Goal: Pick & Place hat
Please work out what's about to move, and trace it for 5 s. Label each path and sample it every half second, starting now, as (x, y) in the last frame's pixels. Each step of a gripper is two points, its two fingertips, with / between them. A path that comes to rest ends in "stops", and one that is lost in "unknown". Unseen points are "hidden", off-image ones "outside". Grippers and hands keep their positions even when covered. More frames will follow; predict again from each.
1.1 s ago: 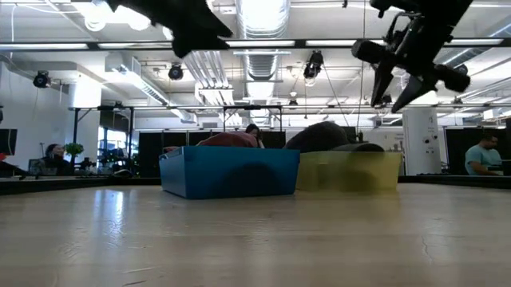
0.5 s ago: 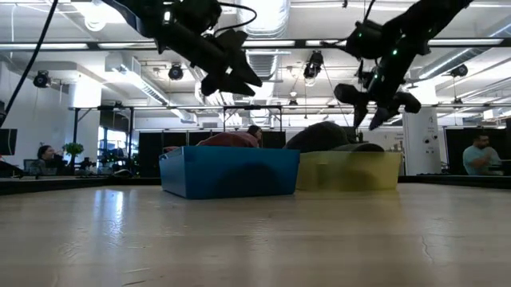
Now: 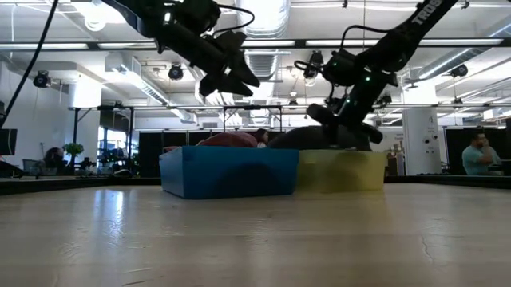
blue plastic bin: (228, 171) (224, 171) (216, 171) (215, 171) (215, 171) (215, 171) (215, 171) (213, 171) (211, 171) (210, 171) (224, 171)
yellow plastic bin: (332, 171) (325, 171) (322, 171) (321, 171) (321, 171) (321, 171) (321, 171) (321, 171) (321, 171) (321, 171) (326, 171)
maroon cap: (228, 159) (222, 159) (215, 158) (214, 158) (214, 158) (214, 158) (213, 158) (211, 158) (209, 158) (208, 158) (222, 159)
dark gray cap: (315, 156) (304, 156) (297, 158) (295, 159) (295, 159) (295, 159) (295, 159) (295, 159) (295, 159) (295, 159) (302, 159)
robot's left gripper: (249, 91)/(256, 84) (239, 103)/(245, 97) (236, 105)/(243, 99) (227, 112)/(233, 104) (224, 114)/(229, 104) (190, 124)/(194, 118) (165, 151)/(162, 152) (166, 140)/(164, 145) (98, 132)/(104, 128) (103, 185)/(118, 174) (145, 179)/(160, 171)
robot's right gripper: (321, 154)/(333, 157) (300, 149)/(309, 154) (282, 156)/(291, 160) (297, 148)/(304, 150) (281, 149)/(288, 152) (276, 122)/(282, 124) (266, 100)/(275, 105) (278, 97)/(289, 102) (329, 114)/(339, 114) (346, 145)/(349, 144) (348, 168)/(349, 168)

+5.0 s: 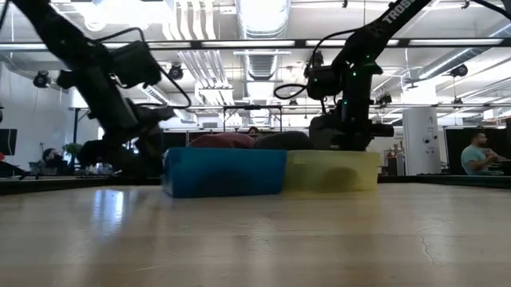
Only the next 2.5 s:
robot's left gripper: (145, 179)/(160, 171) (167, 170)/(180, 167) (163, 147)/(174, 145) (160, 98)/(168, 88) (131, 28)/(122, 5) outside
robot's right gripper: (348, 168)/(349, 168) (358, 168)/(359, 168) (357, 136)/(358, 136) (336, 57)/(336, 57) outside/(339, 1) (335, 8)/(335, 9)

